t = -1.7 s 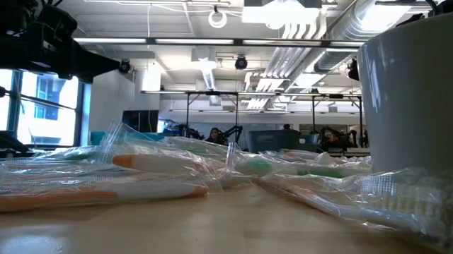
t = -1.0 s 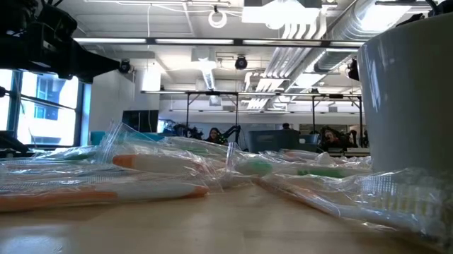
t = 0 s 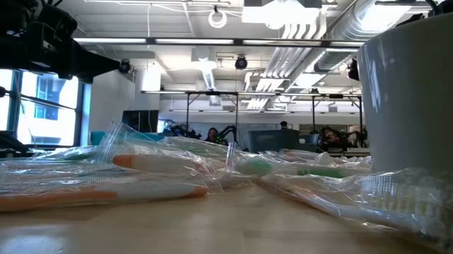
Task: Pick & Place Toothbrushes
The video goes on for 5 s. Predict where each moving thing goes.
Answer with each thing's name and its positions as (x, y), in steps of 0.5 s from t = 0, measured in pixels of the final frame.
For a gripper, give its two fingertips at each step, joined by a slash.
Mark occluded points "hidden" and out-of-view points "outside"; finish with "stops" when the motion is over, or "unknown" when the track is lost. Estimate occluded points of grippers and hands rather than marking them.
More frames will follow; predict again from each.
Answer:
robot's left gripper: (118, 71)/(118, 71) (118, 71)/(118, 71) (118, 71)/(118, 71) (118, 71)/(118, 71) (118, 71)/(118, 71) (120, 67)/(120, 67) (121, 61)/(121, 61) stops
robot's right gripper: (350, 78)/(349, 78) (350, 78)/(349, 78) (349, 77)/(349, 77) (349, 77)/(349, 77) (349, 77)/(349, 77) (346, 62)/(346, 62) (343, 60)/(343, 60) (329, 51)/(329, 51) (304, 38)/(304, 38) (275, 61)/(275, 61) (259, 88)/(259, 88)

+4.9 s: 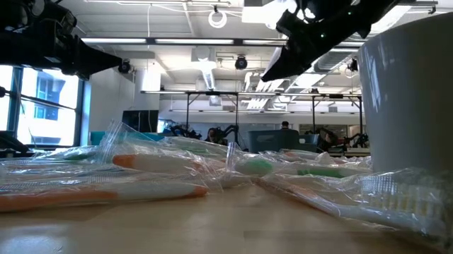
robot's right gripper: (262, 82)/(262, 82) (239, 90)/(239, 91) (242, 85)/(242, 85) (243, 85)/(243, 86) (246, 87)/(245, 90) (245, 136)/(243, 136) (248, 146)/(246, 147) (251, 168)/(249, 166) (251, 168)/(249, 167) (251, 158)/(251, 158) (241, 94)/(241, 94)

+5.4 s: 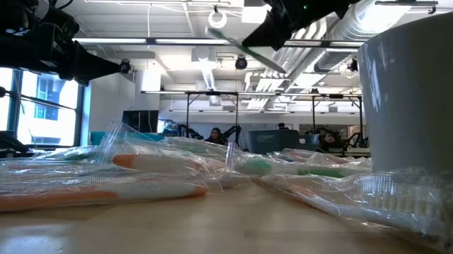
wrapped green and white toothbrush: (246, 50) (246, 45) (238, 41) (225, 37) (221, 37) (221, 37) (220, 37) (220, 37) stops
robot's left gripper: (120, 69)/(120, 69) (122, 65)/(122, 65) (123, 54)/(123, 47) (123, 43)/(122, 37) (134, 41)/(134, 35) (144, 46)/(144, 41) (155, 45)/(155, 38) (183, 43)/(183, 37) (194, 27)/(195, 21) (209, 33)/(211, 25) (209, 30)/(211, 21)
robot's right gripper: (244, 44)/(244, 44) (243, 38)/(243, 38) (240, 29)/(240, 29) (223, 30)/(223, 30) (219, 30)/(219, 30) (219, 30)/(219, 30) (220, 30)/(220, 30) (220, 30)/(220, 30) (220, 31)/(220, 31) stops

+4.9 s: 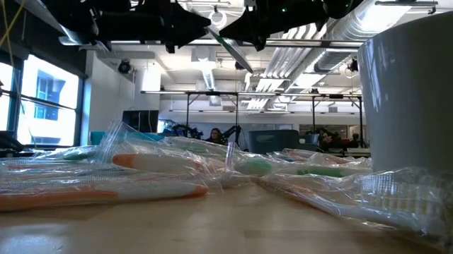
wrapped green and white toothbrush: (222, 40) (221, 40) (221, 40) (221, 40) (221, 42) (221, 44) (194, 54) (168, 65) (141, 75) (136, 77) (131, 91)
robot's left gripper: (209, 31)/(212, 23) (210, 29)/(211, 23) (210, 27)/(211, 25) (210, 26)/(210, 26) (210, 26)/(210, 26) (210, 31)/(210, 30) (185, 31)/(185, 31) (150, 41)/(150, 41) (135, 58)/(135, 58) (130, 58)/(130, 58) (129, 72)/(130, 72)
robot's right gripper: (220, 34)/(220, 34) (220, 34)/(220, 34) (220, 34)/(220, 34) (220, 34)/(220, 34) (219, 30)/(219, 32) (235, 31)/(237, 37) (262, 21)/(262, 26) stops

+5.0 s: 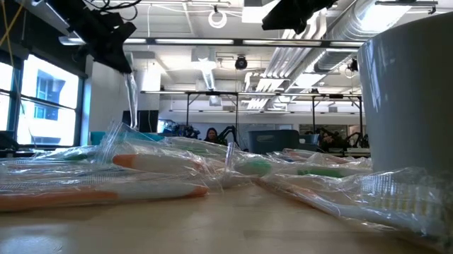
wrapped green and white toothbrush: (131, 91) (131, 98) (131, 98) (133, 105) (135, 118) (133, 123) hidden hidden hidden hidden hidden
robot's left gripper: (129, 72)/(130, 72) (130, 80)/(131, 80) (130, 80)/(130, 80) (131, 89)/(132, 89) (135, 100)/(136, 100) (130, 106)/(138, 106) (127, 103)/(137, 104) (135, 100)/(142, 102) (142, 90)/(142, 90) (142, 83)/(143, 83) (151, 64)/(151, 64)
robot's right gripper: (263, 22)/(263, 28) (264, 25)/(264, 30) (264, 25)/(264, 30) (264, 25)/(264, 31) (264, 25)/(264, 31) (264, 25)/(265, 31) (264, 25)/(265, 31) (264, 25)/(264, 30) (266, 30)/(266, 32) (278, 21)/(278, 21) (297, 22)/(297, 22)

